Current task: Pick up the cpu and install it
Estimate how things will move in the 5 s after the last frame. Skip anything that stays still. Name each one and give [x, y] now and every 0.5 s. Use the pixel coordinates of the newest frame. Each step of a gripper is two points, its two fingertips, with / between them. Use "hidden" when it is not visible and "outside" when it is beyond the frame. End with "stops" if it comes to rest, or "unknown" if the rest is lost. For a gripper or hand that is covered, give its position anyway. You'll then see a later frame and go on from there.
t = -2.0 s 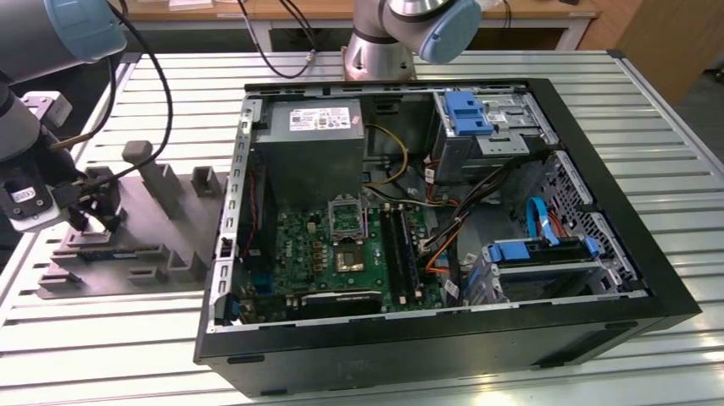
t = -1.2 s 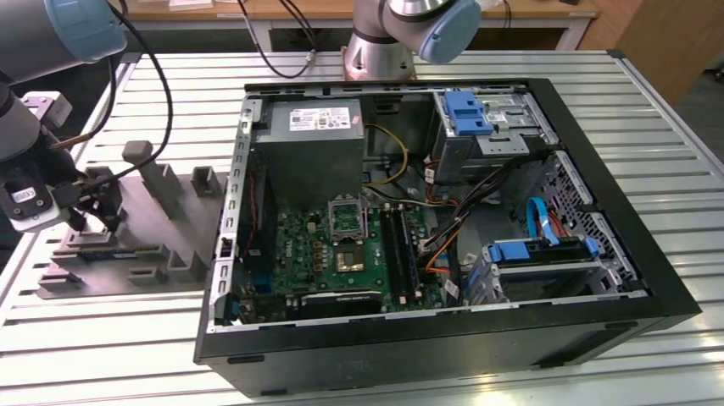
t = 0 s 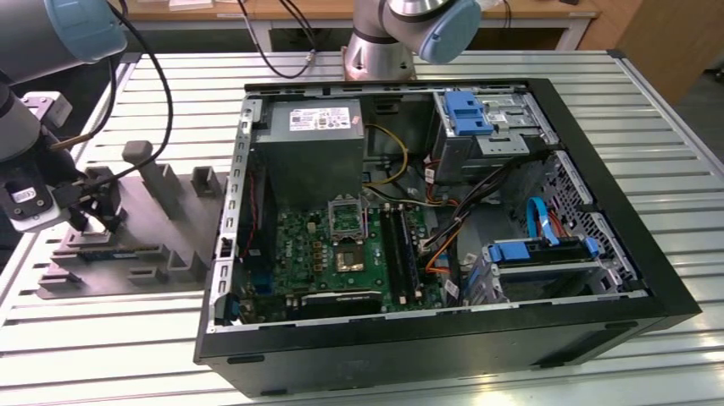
CPU with white handle: [94, 230] [93, 229] [92, 224] [88, 222] [87, 221] [86, 220] [86, 219] stops
gripper: [119, 235]/[94, 236] [119, 235]/[94, 236] [117, 233]/[91, 234] [113, 228]/[86, 229] [113, 228]/[86, 229] [112, 227]/[85, 228] [111, 227]/[85, 228] stops

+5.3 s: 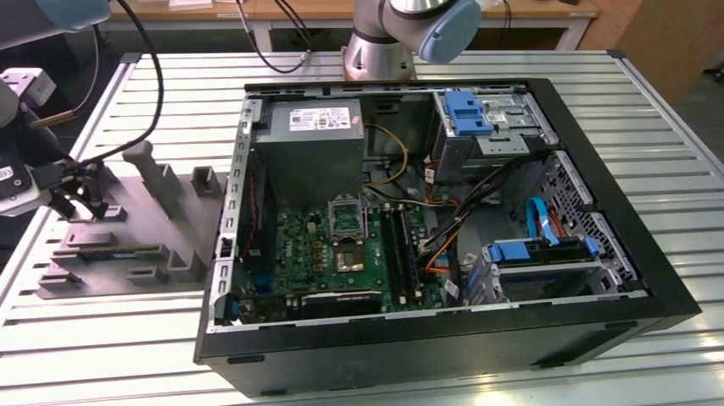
CPU with white handle: [83, 214] [82, 214] [81, 213] [80, 213] [79, 212] [79, 211] [78, 210] [75, 208] [73, 206] [71, 204] [69, 201]
gripper: [108, 223]/[81, 224] [107, 222]/[80, 223] [106, 222]/[79, 223] [106, 221]/[79, 222] [105, 220]/[78, 221] [105, 220]/[77, 221] [103, 219]/[76, 220] [101, 217]/[74, 218] [99, 214]/[72, 216] [97, 212]/[69, 213] [95, 210]/[67, 211]

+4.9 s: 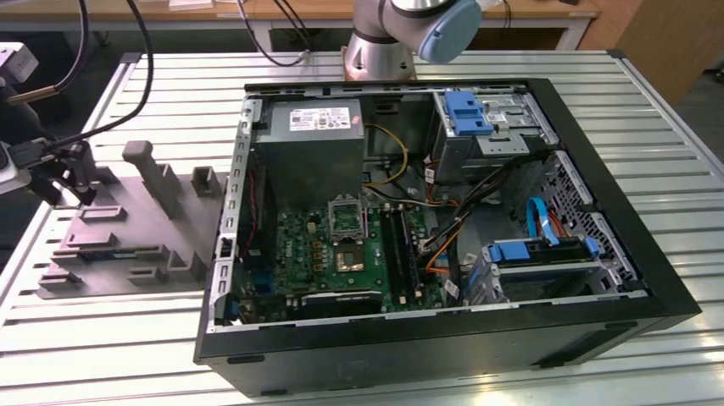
CPU with white handle: [69, 202] [67, 199] [64, 197] [62, 195] [60, 193] [58, 191] [55, 188] [53, 186] [49, 182] [45, 178] [40, 173]
gripper: [95, 210]/[67, 211] [94, 208]/[65, 210] [92, 207]/[63, 208] [90, 205]/[61, 206] [88, 203]/[59, 204] [86, 200]/[56, 201] [83, 198]/[54, 199] [81, 195]/[51, 196] [78, 193]/[48, 194] [76, 190]/[45, 191] [72, 186]/[41, 187]

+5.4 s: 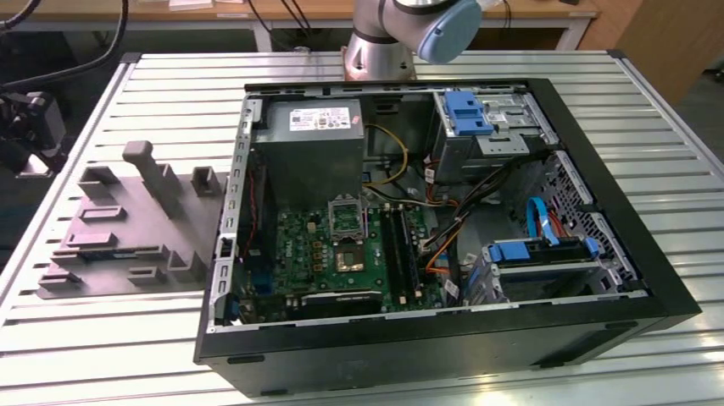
CPU with white handle: [36, 169] [28, 161] [18, 150] [8, 139] [1, 129] [0, 127] [1, 126] [1, 125] stops
gripper: [67, 181]/[36, 182] [59, 173]/[27, 174] [50, 163]/[17, 164] [38, 151]/[4, 153] [28, 140]/outside [24, 136]/outside [24, 136]/outside [26, 136]/outside [30, 136]/outside [34, 136]/outside [37, 136]/[1, 137]

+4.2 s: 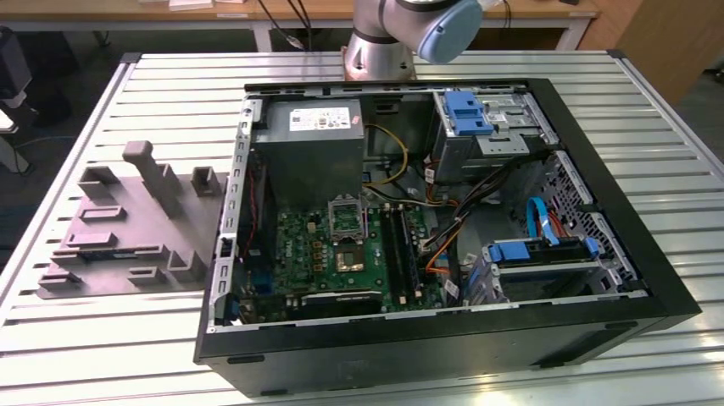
CPU with white handle: [2, 124] [5, 124] [7, 123] [11, 123] [15, 122] [18, 122] [21, 122] [24, 122] [27, 122] stops
gripper: [32, 136]/outside [35, 136]/outside [38, 136]/[2, 137] [42, 135]/[6, 137] [45, 135]/[9, 136] [49, 135]/[13, 136] [52, 135]/[16, 136] [54, 135]/[18, 136] [57, 134]/[21, 136] stops

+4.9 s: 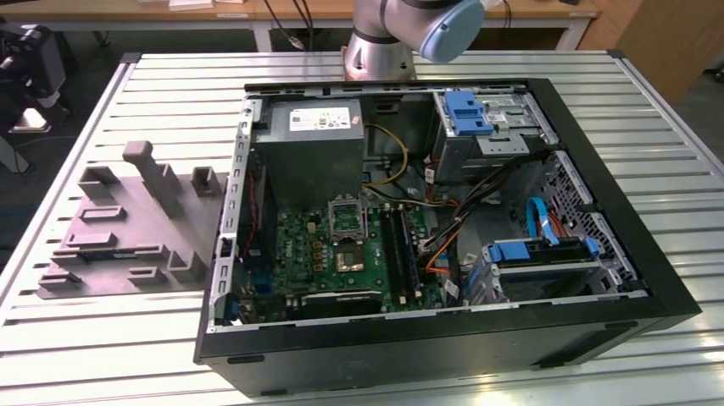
CPU with white handle: [32, 122] [35, 122] [40, 122] [46, 121] [54, 121] [64, 120] [74, 120] [83, 120] [92, 119] [100, 119] [108, 118]
gripper: [61, 134]/[26, 135] [64, 134]/[29, 135] [68, 134]/[32, 135] [73, 133]/[37, 135] [80, 133]/[45, 134] [90, 132]/[54, 134] [100, 132]/[64, 133] [109, 131]/[73, 133] [117, 131]/[82, 132] [125, 130]/[90, 132] [133, 130]/[97, 131]

